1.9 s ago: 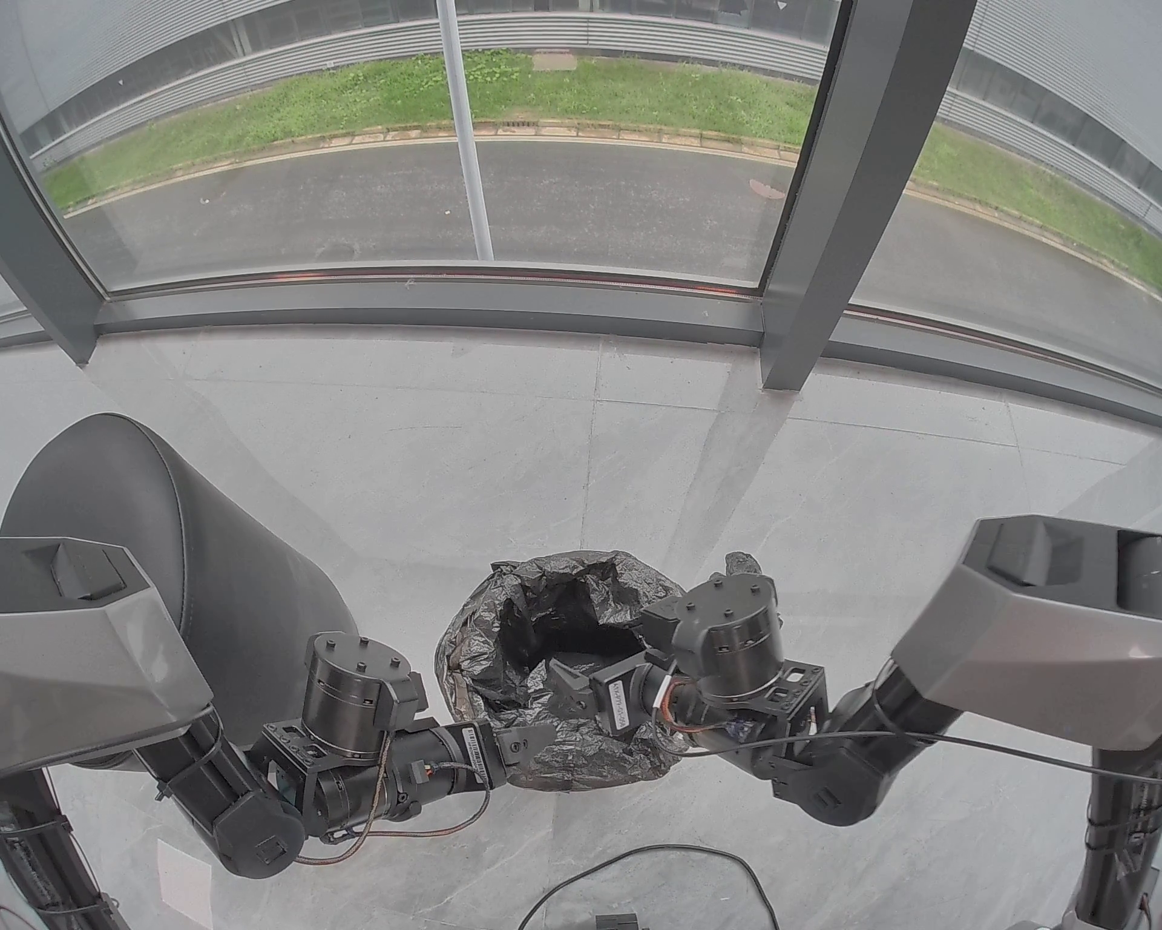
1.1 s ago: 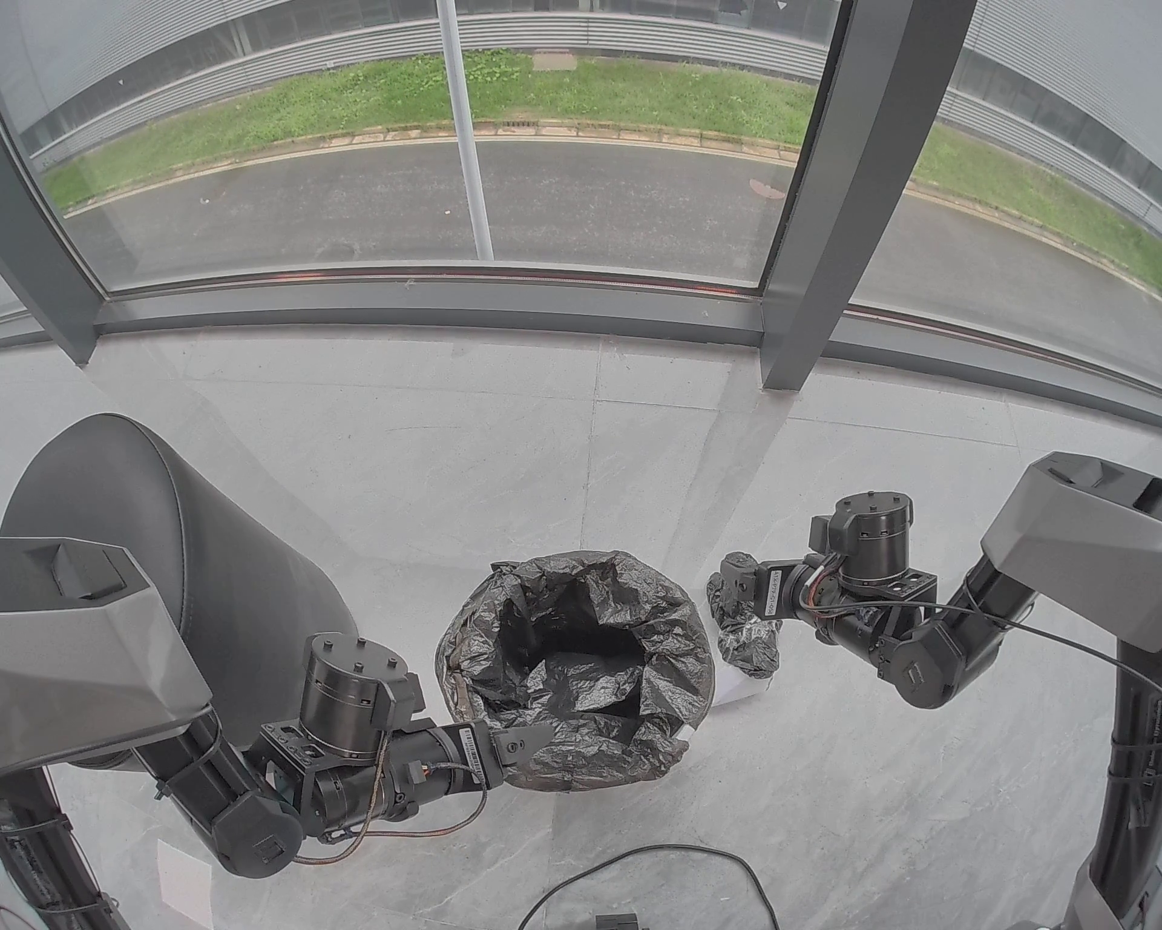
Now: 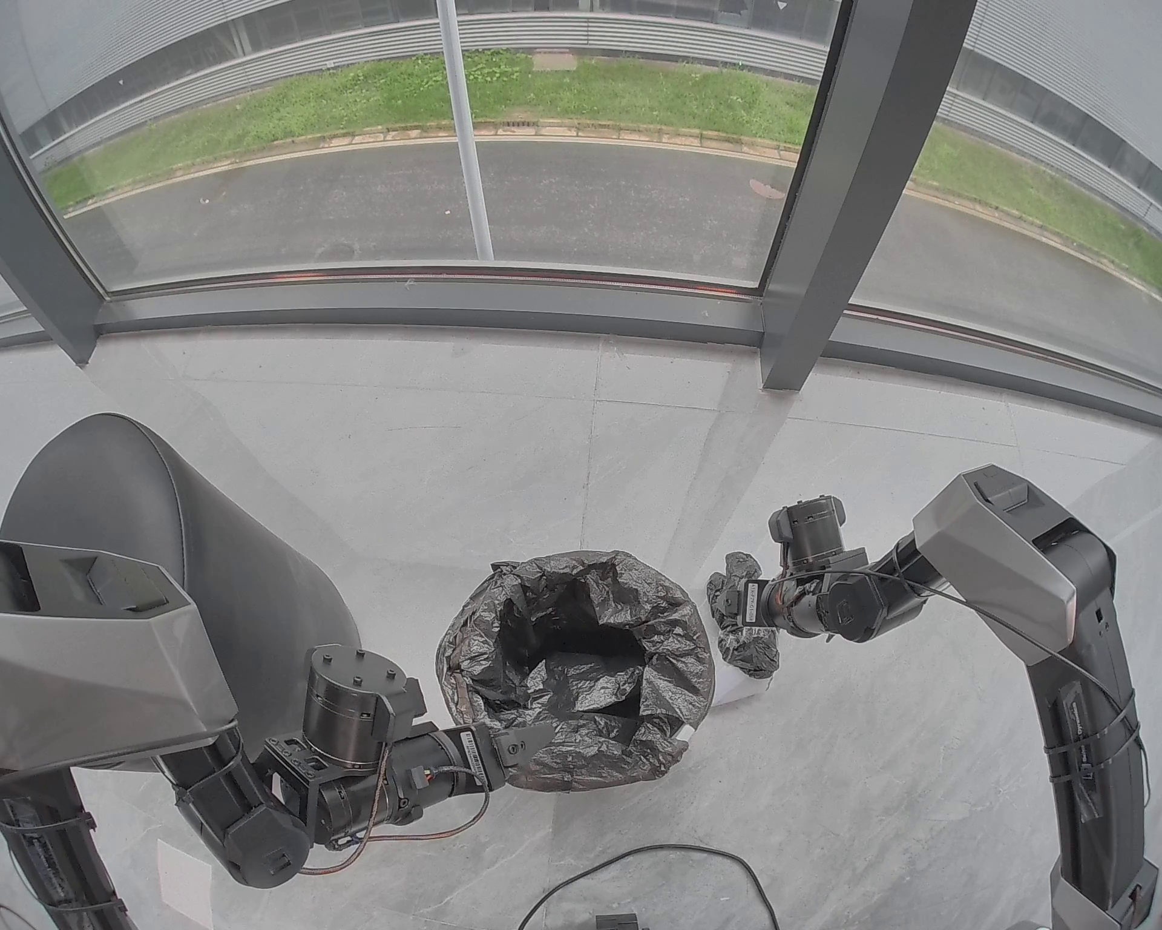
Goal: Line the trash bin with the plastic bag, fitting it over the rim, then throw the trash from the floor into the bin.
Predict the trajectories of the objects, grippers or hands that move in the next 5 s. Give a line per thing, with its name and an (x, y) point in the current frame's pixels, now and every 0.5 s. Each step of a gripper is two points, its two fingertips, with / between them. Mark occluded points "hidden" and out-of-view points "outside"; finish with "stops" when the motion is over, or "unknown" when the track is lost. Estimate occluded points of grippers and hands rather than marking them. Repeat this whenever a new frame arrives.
robot's right gripper: (723, 602)/(793, 605) (712, 610)/(781, 612) (705, 606)/(773, 609) (705, 611)/(773, 614) (715, 620)/(783, 622) (722, 632)/(791, 632) (724, 627)/(790, 628) (757, 628)/(759, 628) (748, 611)/(764, 611) (718, 614)/(787, 611) (724, 673)/(792, 667)

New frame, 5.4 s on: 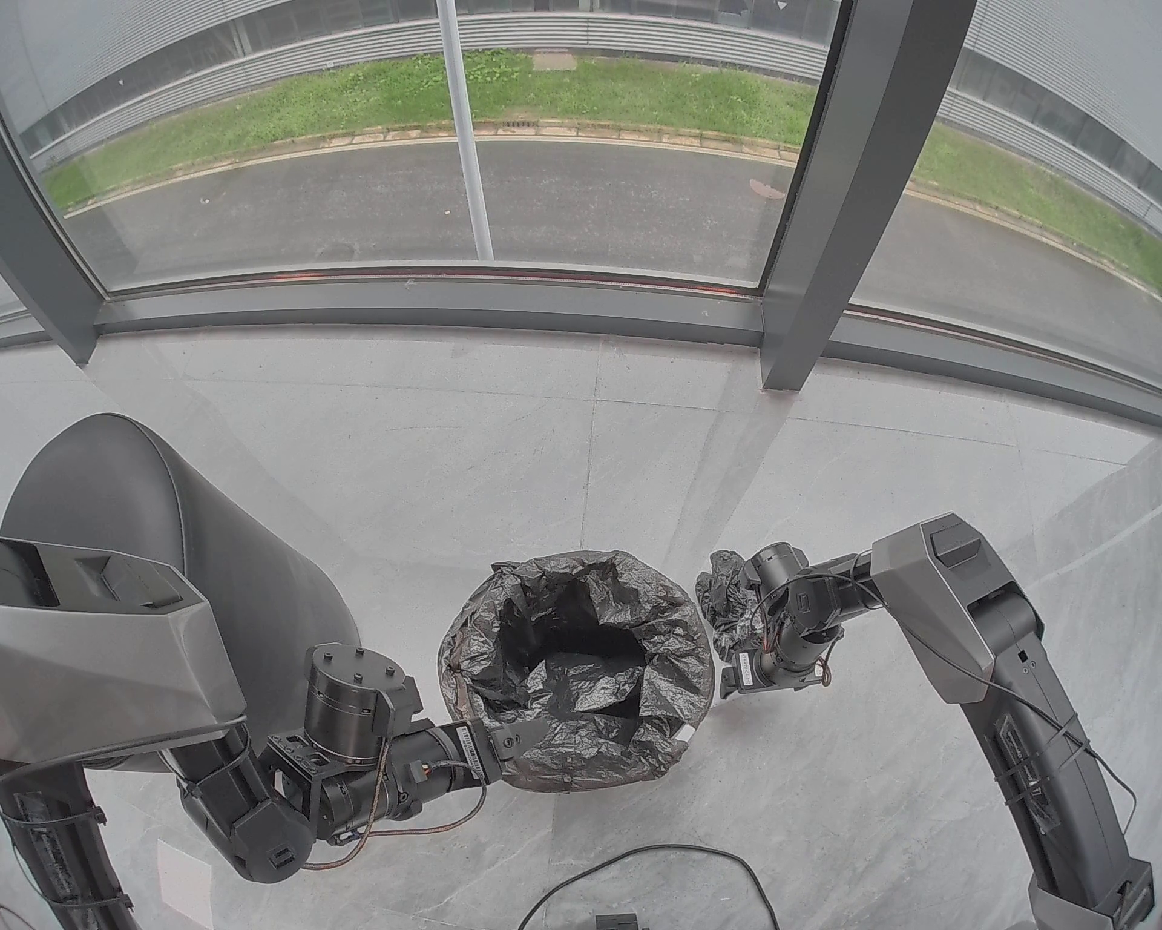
crumpled black plastic and white paper trash: (733, 628) (733, 628) (733, 628) (731, 627) (726, 625) (727, 624) (735, 588) (734, 565) (707, 639) (681, 712) (639, 706)
robot's left gripper: (463, 752)/(542, 735) (463, 753)/(543, 736) (463, 755)/(542, 738) (463, 756)/(542, 739) (462, 756)/(542, 740) (462, 756)/(542, 739) (462, 757)/(542, 740) (464, 754)/(544, 738) (453, 729)/(531, 712) (367, 662)/(443, 629) (249, 612)/(315, 574)
robot's right gripper: (726, 694)/(794, 686) (742, 758)/(810, 744) (729, 728)/(795, 716) (710, 665)/(773, 646) (711, 655)/(773, 630) (740, 643)/(747, 640) (761, 620)/(765, 618) (735, 566)/(741, 563) (750, 641)/(758, 640) (693, 701)/(700, 700) (637, 705)/(643, 705)

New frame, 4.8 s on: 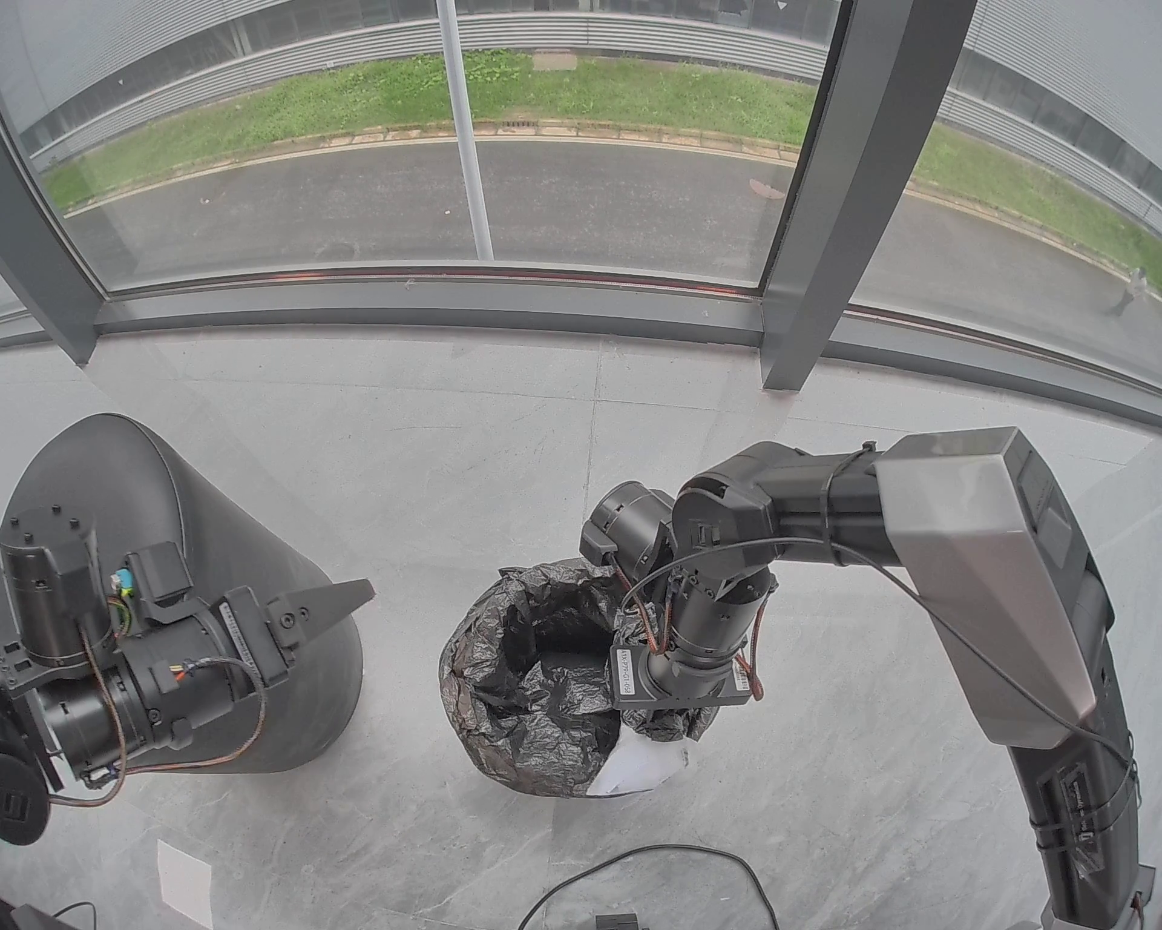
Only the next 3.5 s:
crumpled black plastic and white paper trash: (654, 723) (617, 681) (606, 692) (602, 695) stops
robot's left gripper: (303, 637)/(372, 599) (223, 596)/(285, 554) (218, 593)/(278, 551) (219, 596)/(280, 554) (220, 596)/(280, 554) (219, 596)/(279, 554) (179, 573)/(234, 513) (104, 671)/(143, 618)
robot's right gripper: (655, 721)/(662, 720) (621, 686)/(627, 686) (574, 698)/(656, 696) (536, 696)/(631, 691) (528, 712)/(620, 704) (543, 718)/(633, 711) (631, 754)/(735, 720) (770, 730)/(898, 687)

